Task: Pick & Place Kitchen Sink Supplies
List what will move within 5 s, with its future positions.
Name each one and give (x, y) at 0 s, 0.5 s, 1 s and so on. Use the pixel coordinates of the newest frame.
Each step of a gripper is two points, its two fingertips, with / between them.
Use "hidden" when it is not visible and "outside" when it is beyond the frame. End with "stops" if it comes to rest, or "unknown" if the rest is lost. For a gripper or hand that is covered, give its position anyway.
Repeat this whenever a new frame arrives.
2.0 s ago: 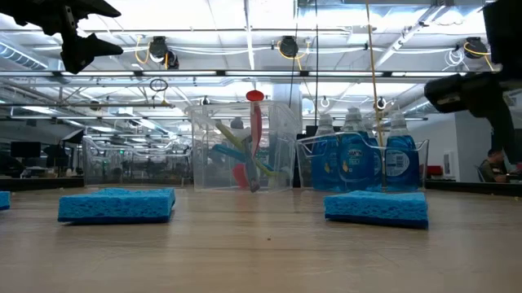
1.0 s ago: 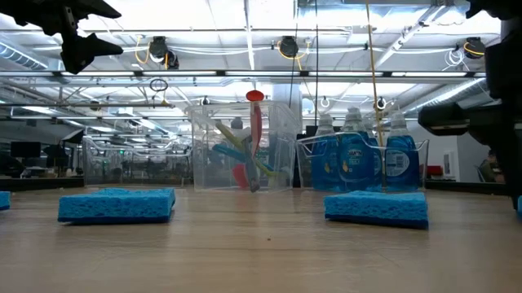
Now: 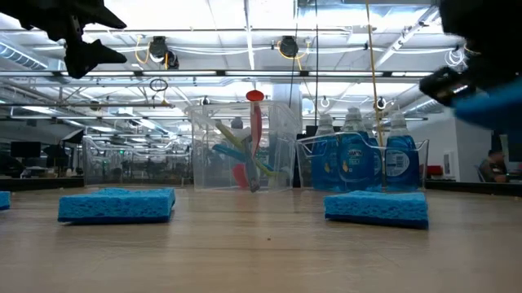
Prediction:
blue sponge: (502, 109) hidden hidden hidden hidden hidden (222, 8) (224, 12) (221, 15) (216, 15) (215, 14)
robot's left gripper: (129, 62)/(126, 30) (130, 62)/(125, 31) (130, 61)/(124, 31) (138, 45)/(131, 12) (155, 30)/outside (172, 23)/outside (192, 22)/outside (202, 37)/(210, 16) (205, 32)/(213, 10) (205, 31)/(212, 8) (210, 16)/(210, 14)
robot's right gripper: outside outside outside outside outside outside (234, 8)/(234, 8) (236, 14)/(236, 14) (232, 15)/(232, 15) (228, 14)/(228, 14) (227, 13)/(227, 13)

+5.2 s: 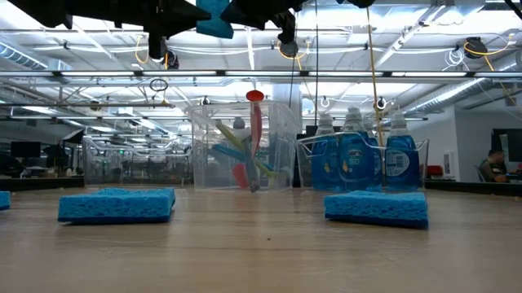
blue sponge: (214, 14) (193, 24) (158, 43) (152, 75) (167, 113) (178, 131) (178, 139) (177, 151) (178, 164) (178, 173) (179, 174)
robot's left gripper: (211, 18)/(211, 16) (190, 29)/(190, 28) (149, 45)/(150, 44) (147, 76)/(147, 75) (166, 112)/(166, 112) (178, 132)/(178, 131) (175, 139)/(176, 139) (175, 151)/(176, 151) (173, 153)/(178, 151) (167, 151)/(182, 144) (173, 93)/(185, 76)
robot's right gripper: (227, 13)/(227, 13) (220, 8)/(230, 18) outside/(236, 15) stops

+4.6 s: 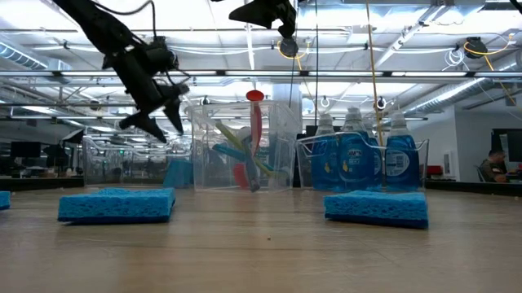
robot's left gripper: (167, 144)/(183, 135) (172, 81)/(182, 63) (159, 49)/(165, 25) (141, 44)/(149, 19) (100, 41)/(117, 17) (30, 43)/(56, 23) outside outside/(8, 72) outside outside outside
robot's right gripper: outside/(235, 13) outside/(235, 13) (225, 4)/(240, 17) (258, 4)/(271, 17) (306, 11)/(314, 27) (328, 4)/(329, 24) (371, 1)/(362, 24) (390, 11)/(379, 35) stops

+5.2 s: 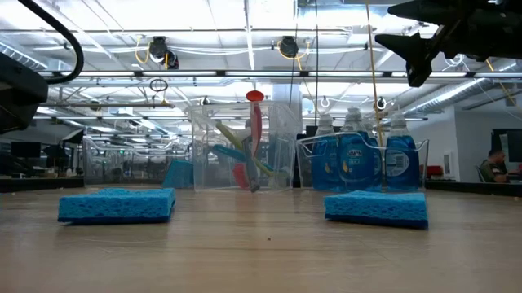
blue sponge: hidden (11, 198) (7, 197) (31, 86) (67, 34) hidden hidden hidden (171, 15) (176, 65) (176, 90)
robot's left gripper: outside outside outside (27, 112)/(28, 112) (106, 35)/(106, 35) outside outside outside (175, 38)/(175, 38) (172, 62)/(172, 62) (178, 89)/(178, 89)
robot's right gripper: (390, 8)/(379, 33) (390, 7)/(379, 32) (390, 7)/(379, 32) (390, 7)/(379, 31) (390, 7)/(379, 31) (391, 7)/(379, 31) (390, 7)/(379, 31) (390, 7)/(379, 31) (390, 7)/(379, 32) (380, 23)/(375, 44) (379, 24)/(375, 45)

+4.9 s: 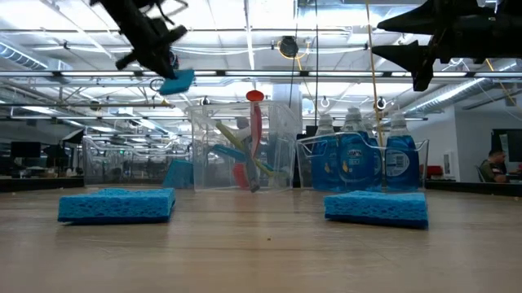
blue sponge: (177, 82) (170, 121) (168, 138) (167, 149) (168, 160) (162, 173) (158, 179) stops
robot's left gripper: (174, 79)/(174, 79) (172, 124)/(172, 124) (159, 133)/(159, 133) (162, 150)/(162, 150) (168, 160)/(169, 160) (165, 162)/(171, 161) (161, 136)/(176, 131) (160, 75)/(175, 61) (146, 43)/(162, 24) (124, 35)/(146, 17) (101, 61)/(129, 44)
robot's right gripper: (379, 24)/(375, 45) (379, 39)/(375, 55) (390, 20)/(378, 40) outside/(386, 17) outside/(385, 19) outside/(385, 19) outside/(386, 19) outside/(386, 19) (399, 1)/(385, 21) stops

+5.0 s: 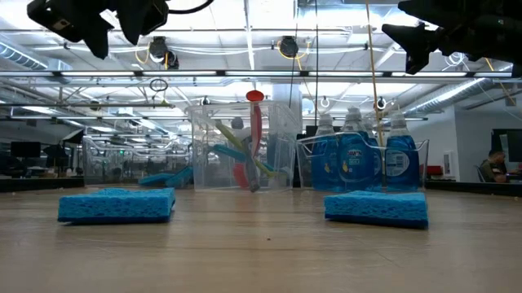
blue sponge: (117, 206) (117, 206) (117, 206) (118, 206) (119, 207) (124, 205) (135, 198) (135, 120) hidden hidden hidden
robot's left gripper: (101, 61)/(129, 44) (91, 89)/(133, 70) (79, 138)/(133, 127) (64, 177)/(113, 178) (74, 227)/(130, 222) (117, 227)/(120, 226) (122, 198)/(122, 198) (148, 90)/(148, 90) outside outside outside
robot's right gripper: (399, 5)/(385, 25) (399, 5)/(385, 25) outside/(391, 18) outside/(390, 18) (408, 1)/(390, 21) stops

